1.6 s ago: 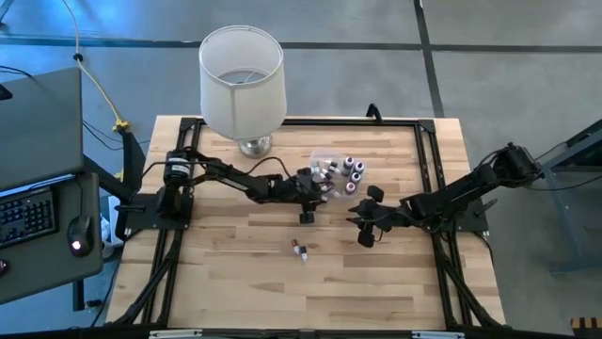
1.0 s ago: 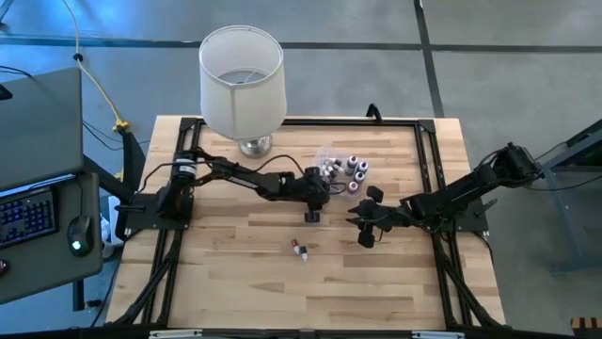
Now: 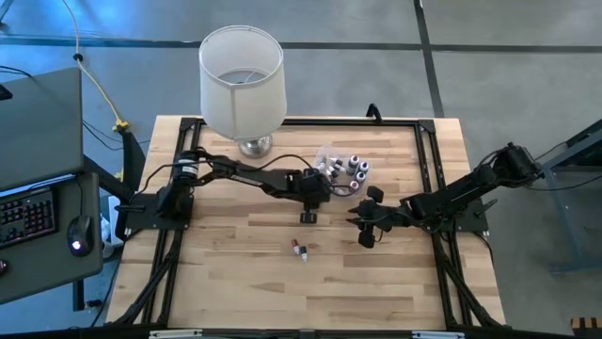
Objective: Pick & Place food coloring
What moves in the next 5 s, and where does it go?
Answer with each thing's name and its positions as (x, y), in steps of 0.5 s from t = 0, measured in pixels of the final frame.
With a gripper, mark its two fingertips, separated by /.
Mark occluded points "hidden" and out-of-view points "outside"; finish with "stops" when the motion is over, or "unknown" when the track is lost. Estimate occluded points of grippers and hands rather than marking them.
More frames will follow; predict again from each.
robot's left gripper: (321, 197)/(321, 200) (336, 171)/(336, 175) (329, 170)/(330, 180) (288, 167)/(290, 178) (283, 232)/(279, 243) (291, 240)/(287, 249) (300, 241)/(295, 250) (300, 243)/(296, 251) (302, 240)/(299, 249) (299, 243)/(296, 252) (303, 242)/(301, 246)
robot's right gripper: (346, 220)/(348, 212) (346, 220)/(348, 212) (346, 220)/(348, 212) (342, 225)/(343, 217) (329, 233)/(329, 224) (315, 246)/(314, 238) (318, 245)/(317, 237) stops

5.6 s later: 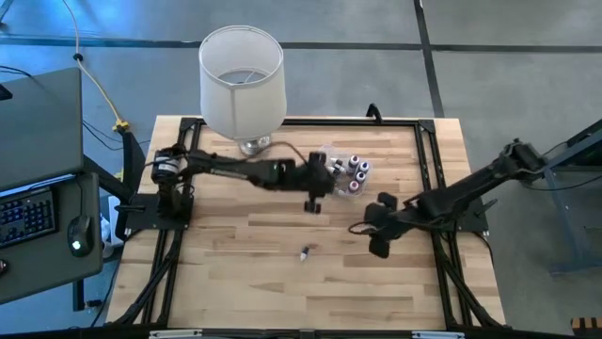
small dark food coloring bottle: (304, 253) (304, 253) (304, 253) (304, 253) (304, 253) (304, 253) (304, 253) (303, 253) (301, 237) (306, 210) (317, 184)
robot's left gripper: (331, 182)/(331, 187) (333, 168)/(334, 172) (338, 167)/(339, 177) (308, 175)/(308, 186) (275, 204)/(273, 215) (274, 217)/(270, 227) (274, 219)/(271, 229) (275, 219)/(272, 229) (275, 219)/(272, 229) (275, 219)/(272, 229) (276, 212)/(275, 222)
robot's right gripper: (361, 234)/(362, 226) (364, 225)/(366, 216) (361, 221)/(363, 213) (341, 235)/(341, 227) (326, 244)/(324, 235) (299, 248)/(298, 239) (301, 258)/(297, 245) (305, 258)/(300, 246) (299, 250)/(298, 245) (312, 175)/(315, 169) (327, 168)/(331, 161)

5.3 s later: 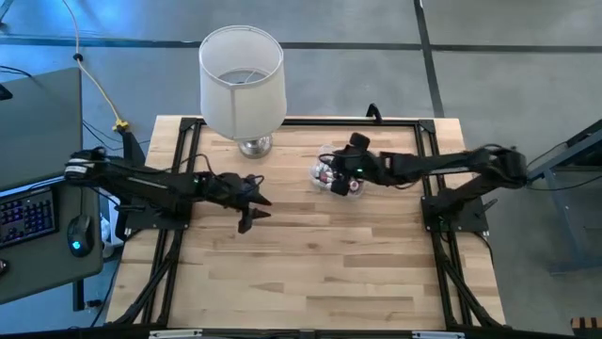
robot's left gripper: (273, 206)/(273, 216) (228, 182)/(227, 194) (236, 187)/(235, 198) (241, 196)/(239, 207) stops
robot's right gripper: (328, 164)/(333, 154) (366, 175)/(368, 165) (376, 185)/(377, 176) stops

